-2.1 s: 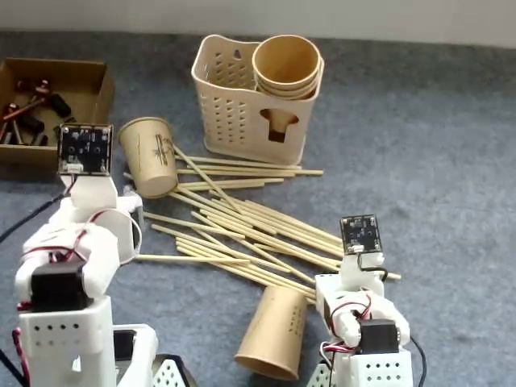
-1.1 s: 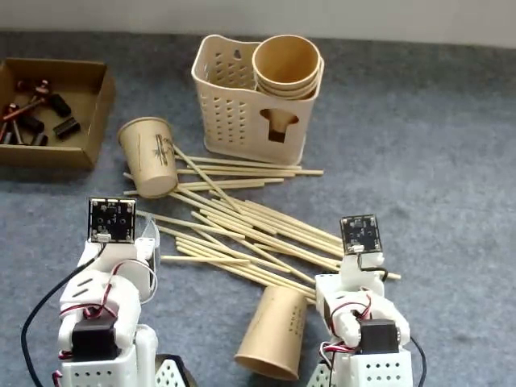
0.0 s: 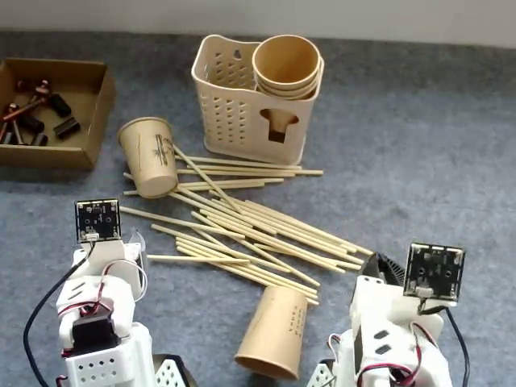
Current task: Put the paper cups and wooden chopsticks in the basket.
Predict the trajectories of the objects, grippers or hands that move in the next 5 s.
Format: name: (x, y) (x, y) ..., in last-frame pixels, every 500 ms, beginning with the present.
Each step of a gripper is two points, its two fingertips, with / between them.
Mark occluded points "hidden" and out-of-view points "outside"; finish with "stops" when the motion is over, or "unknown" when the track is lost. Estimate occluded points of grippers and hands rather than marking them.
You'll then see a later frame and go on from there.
brown paper cup: (274, 332) (274, 332) (274, 332) (274, 332) (274, 332) (274, 332) (274, 332) (274, 332) (280, 341) (284, 347) (272, 349)
left gripper: (109, 234)/(135, 231) (109, 234)/(135, 231) (103, 233)/(130, 230) (91, 232)/(117, 228) stops
right gripper: (373, 255)/(380, 255) (350, 260)/(365, 256) (319, 274)/(337, 264) (276, 299)/(294, 278) (261, 304)/(284, 283) (257, 303)/(289, 287) (257, 300)/(296, 291) (257, 301)/(298, 296) (259, 313)/(302, 306) (263, 319)/(306, 309) (263, 316)/(302, 307)

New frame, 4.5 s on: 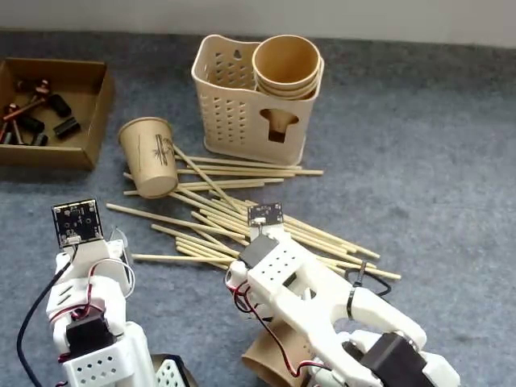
brown paper cup: (284, 347) (271, 349) stops
left gripper: (89, 232)/(115, 227) (89, 232)/(115, 227) (89, 232)/(115, 227) (93, 231)/(119, 227) (105, 232)/(132, 233) (119, 239)/(144, 249) (129, 241)/(154, 258) (155, 262)/(176, 291) (165, 273)/(185, 304) (166, 276)/(185, 310) (174, 281)/(190, 315)
right gripper: (263, 319)/(306, 309) (263, 316)/(301, 307) (269, 296)/(305, 287) (281, 272)/(317, 260) (304, 260)/(342, 249) (325, 258)/(363, 252) (327, 253)/(363, 252) (323, 242)/(356, 245) (330, 237)/(353, 243) (329, 238)/(352, 243) (328, 244)/(346, 248)

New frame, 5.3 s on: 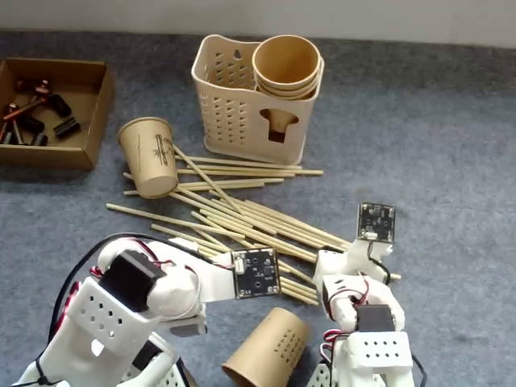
brown paper cup: (268, 350) (268, 350) (268, 350) (269, 349) (277, 344) (284, 339) (285, 332) (281, 322) (264, 293) (240, 238) (207, 224)
left gripper: (189, 290)/(198, 326) (208, 308)/(214, 342) (220, 329)/(217, 361) (232, 344)/(223, 373) (243, 336)/(241, 361) (255, 329)/(258, 349) (260, 325)/(263, 337) (257, 318)/(260, 325) (238, 290)/(241, 296) (209, 238)/(213, 244) (179, 230)/(184, 235)
right gripper: (329, 249)/(346, 253) (335, 248)/(348, 252) (336, 241)/(346, 244) (336, 235)/(345, 238) stops

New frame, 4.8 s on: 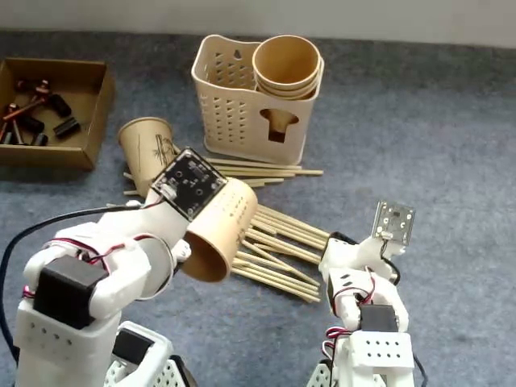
brown paper cup: (218, 230) (196, 219) (182, 215) (173, 208) (169, 192) (167, 185) (174, 196) (180, 206) (175, 218) (170, 229) (164, 240)
wooden chopstick: (176, 258) (176, 258) (176, 258) (176, 258) (176, 258) (176, 258) (176, 258) (176, 258) (175, 262) (174, 265) (173, 269)
left gripper: (189, 233)/(193, 239) (168, 227)/(173, 232) (154, 225)/(159, 229) (145, 221)/(151, 225) (136, 212)/(142, 216) (134, 208)/(140, 212) (144, 214)/(151, 219) (154, 221)/(161, 225) (151, 227)/(163, 235) (146, 234)/(165, 246) (142, 241)/(168, 257)

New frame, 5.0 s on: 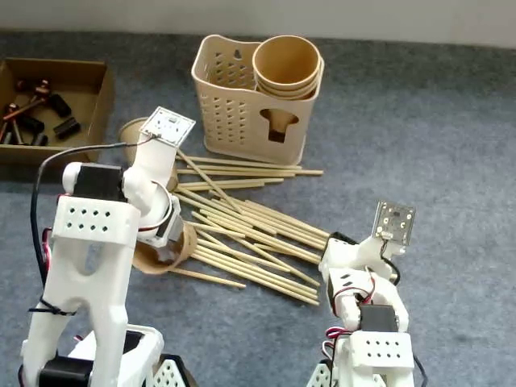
brown paper cup: (164, 241) (161, 231) (161, 231) (161, 231) (161, 236) (159, 237) (157, 220) (154, 192) (164, 164) (177, 135) (216, 94)
left gripper: (142, 242)/(168, 258) (135, 239)/(163, 254) (116, 223)/(146, 230) (122, 235)/(148, 242) (131, 242)/(139, 245) (129, 237)/(137, 239) (127, 221)/(134, 223) (121, 193)/(128, 194) (127, 163)/(134, 165) (136, 134)/(143, 135) (171, 95)/(178, 96)

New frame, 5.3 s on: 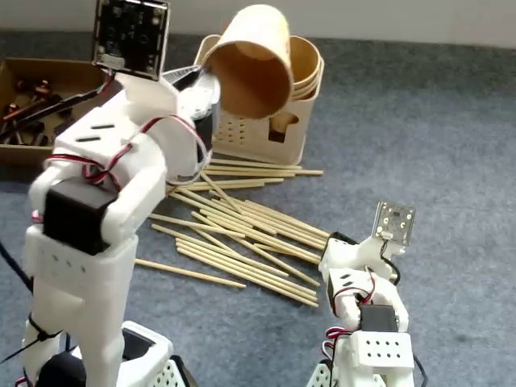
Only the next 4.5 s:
brown paper cup: (251, 63) (271, 67) (282, 75) (278, 81) (276, 77) (277, 62) (277, 54) (269, 65) (271, 63) (289, 51)
left gripper: (202, 68)/(210, 70) (227, 71)/(235, 74) (241, 74)/(257, 80) (241, 68)/(268, 83) (243, 50)/(270, 76) (244, 30)/(275, 59) (243, 19)/(278, 50) (239, 36)/(268, 62) (242, 61)/(253, 66) (257, 40)/(265, 43)

